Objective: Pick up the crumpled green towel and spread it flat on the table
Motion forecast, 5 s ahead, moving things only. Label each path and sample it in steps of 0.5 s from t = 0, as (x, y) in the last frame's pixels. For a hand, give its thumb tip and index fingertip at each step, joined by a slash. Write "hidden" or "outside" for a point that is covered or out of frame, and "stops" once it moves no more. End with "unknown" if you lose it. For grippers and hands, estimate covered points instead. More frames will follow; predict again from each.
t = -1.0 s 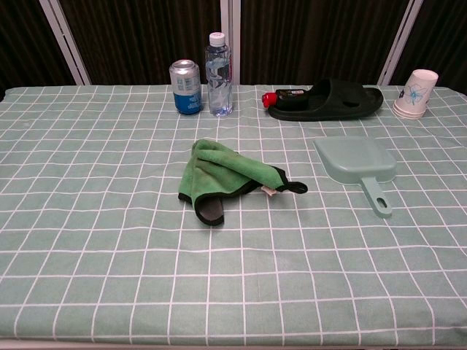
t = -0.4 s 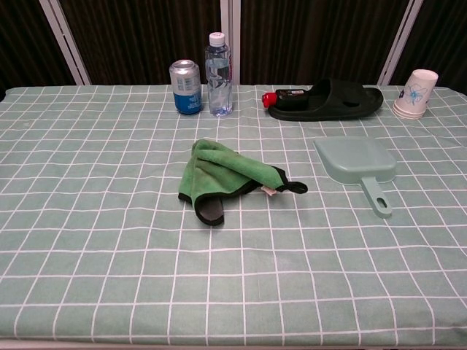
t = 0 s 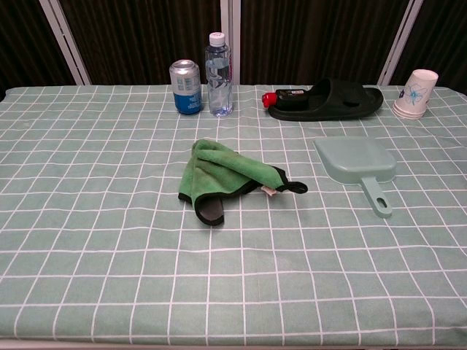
green towel with black trim: (226, 176) (226, 176) (226, 176) (223, 178) (220, 179) (218, 177) (217, 154) (199, 134) (171, 113) (166, 107) (163, 105)
left robot hand: outside outside outside outside outside outside (0, 139)/(17, 96) (81, 156)/(99, 115) (124, 164)/(136, 123) (140, 169)/(141, 142) (150, 165)/(145, 152)
right robot hand: outside (368, 175)/(345, 135) (297, 176)/(271, 141) (270, 181)/(245, 152) (250, 180)/(231, 161) (237, 164)/(224, 157) (205, 98)/(195, 87) (171, 54)/(161, 40) (154, 26)/(145, 12) (147, 15)/(139, 3) (138, 15)/(130, 4)

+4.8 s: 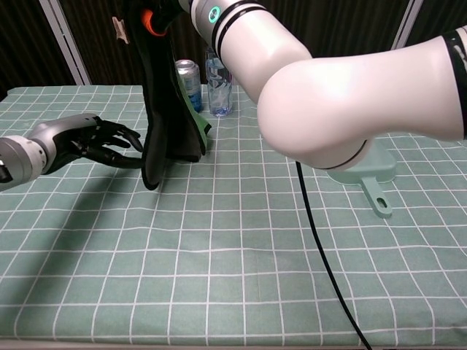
green towel with black trim: (168, 105) (156, 106) (155, 106) (166, 103) (175, 91) (178, 74) (178, 94) (176, 156) (186, 199) (199, 220) (204, 225)
left robot hand: (146, 163)/(142, 149) (156, 168)/(149, 156) (150, 169)/(144, 155) (132, 147)/(131, 136) (100, 98)/(104, 86) (73, 52)/(76, 37) (63, 80)/(60, 66) (58, 164)/(53, 152) (66, 226)/(87, 192) (72, 242)/(116, 185) (39, 200)/(70, 140)
right robot hand: (144, 12)/(137, 2) (129, 19)/(120, 7) (135, 17)/(127, 5) (165, 9)/(157, 1) (204, 3)/(196, 0) (232, 7)/(225, 1) (242, 54)/(234, 41) (260, 136)/(252, 124) (279, 197)/(270, 188) (300, 251)/(269, 200) (346, 237)/(303, 154)

